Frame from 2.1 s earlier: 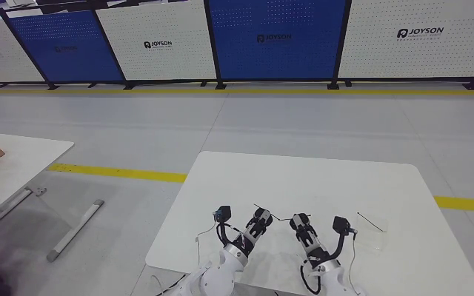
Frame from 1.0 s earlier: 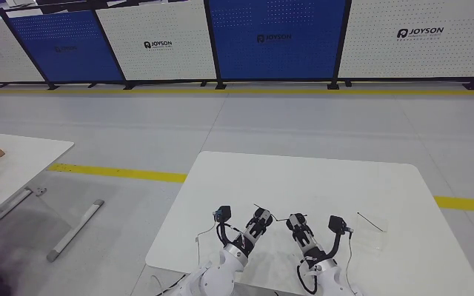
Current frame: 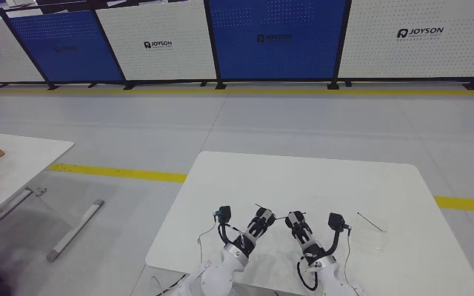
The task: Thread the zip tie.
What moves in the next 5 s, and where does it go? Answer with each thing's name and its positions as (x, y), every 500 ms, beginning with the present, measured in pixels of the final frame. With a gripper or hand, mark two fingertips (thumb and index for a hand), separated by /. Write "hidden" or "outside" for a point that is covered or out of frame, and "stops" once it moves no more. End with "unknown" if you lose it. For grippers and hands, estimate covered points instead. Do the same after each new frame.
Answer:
robot's left gripper: (270, 209)/(270, 209) (268, 206)/(268, 206) (271, 209)/(271, 208) (272, 209)/(272, 209) (271, 211)/(273, 208) (273, 214)/(275, 209) (274, 211)/(274, 211) (275, 212)/(275, 212) (275, 213)/(275, 213) stops

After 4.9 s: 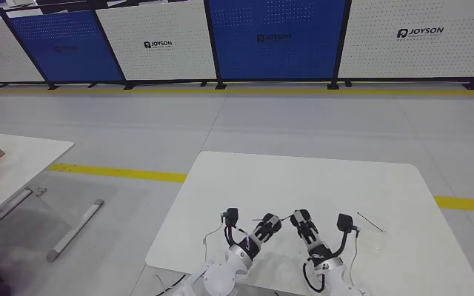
black zip tie: (267, 220) (267, 220) (267, 219) (267, 219) (267, 219) (267, 219) (267, 219) (267, 218) (266, 217) (261, 212) (258, 208)
black zip tie: (290, 217) (288, 218) (289, 217) (289, 217) (289, 217) (289, 217) (288, 217) (288, 216) (286, 215) (280, 207) (276, 201)
robot's left gripper: (277, 215)/(277, 215) (278, 215)/(278, 215) (275, 214)/(277, 212) (274, 213)/(275, 213) (272, 218)/(278, 211) (275, 214)/(275, 213) (276, 214)/(276, 214) (275, 214)/(276, 213) (275, 214)/(275, 214) (275, 213)/(275, 212) (265, 204)/(266, 204)
robot's right gripper: (294, 210)/(294, 210) (293, 210)/(293, 211) (295, 210)/(295, 210) (295, 210)/(295, 210) (295, 210)/(295, 210) (295, 210)/(295, 210) (293, 210)/(293, 210) (294, 210)/(294, 210) (294, 210)/(294, 210) (292, 208)/(295, 211) (301, 211)/(307, 222)

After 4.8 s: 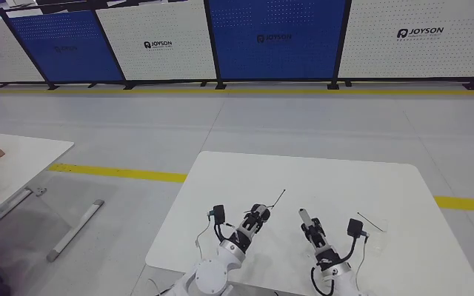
black zip tie: (258, 209) (258, 208) (258, 207) (259, 207) (263, 211) (267, 215) (268, 217) (271, 218) stops
black zip tie: (276, 202) (276, 200) (275, 199) (276, 199) (281, 206) (286, 212) (288, 213) (291, 215) stops
brown cardboard box: (1, 153) hidden hidden hidden hidden (4, 145) (4, 145) (4, 145) (4, 144) (5, 143) (6, 141)
robot's left gripper: (265, 204)/(265, 204) (265, 204)/(265, 203) (262, 200)/(262, 200) (264, 202)/(264, 202) (267, 207)/(267, 207) (274, 211)/(274, 211) (277, 212)/(277, 212) (278, 215)/(279, 214) stops
robot's right gripper: (301, 210)/(307, 220) (301, 211)/(308, 221) (296, 215)/(316, 220) (283, 225)/(311, 222) (281, 228)/(310, 224) (274, 226)/(305, 221) (270, 225)/(298, 220) (273, 221)/(286, 218) (275, 219)/(284, 216) (280, 217)/(280, 217) (279, 218)/(279, 218)

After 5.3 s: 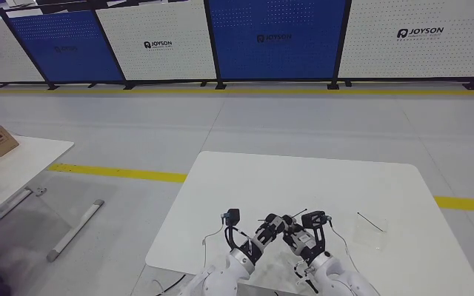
black zip tie: (293, 216) (294, 216) (294, 217) (294, 217) (293, 218) (295, 218) (293, 217) (292, 217) (290, 216) (288, 216) (282, 218)
robot's right gripper: (279, 218)/(279, 218) (274, 220)/(289, 216) (279, 218)/(286, 216) (282, 217)/(282, 217) (281, 218)/(281, 218) (275, 220)/(291, 215) (278, 218)/(288, 215) (283, 217)/(283, 217) (282, 218)/(282, 218) stops

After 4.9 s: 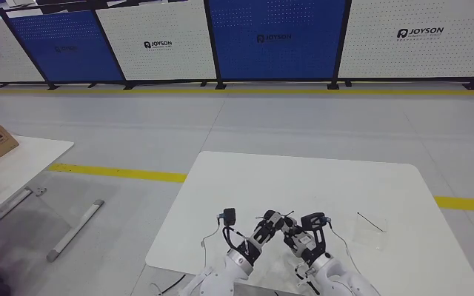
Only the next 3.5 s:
black zip tie: (270, 216) (268, 216) (267, 215) (263, 211) (259, 210) (252, 208) (245, 205) (240, 203)
black zip tie: (283, 218) (281, 220) (279, 219) (273, 213) (268, 211) (260, 207) (252, 203) (247, 201)
robot's left gripper: (279, 211)/(279, 211) (278, 211)/(278, 210) (277, 212)/(277, 211) (272, 207)/(272, 207) (264, 203)/(264, 203) (259, 202)/(259, 202) (246, 196)/(246, 195) (246, 196)/(246, 195)
robot's right gripper: (280, 220)/(280, 220) (279, 221)/(279, 220) (277, 220)/(278, 220) (286, 225)/(309, 219) (324, 220)/(342, 218) (348, 215)/(358, 218) (398, 219)/(394, 231) (398, 219)/(394, 231)

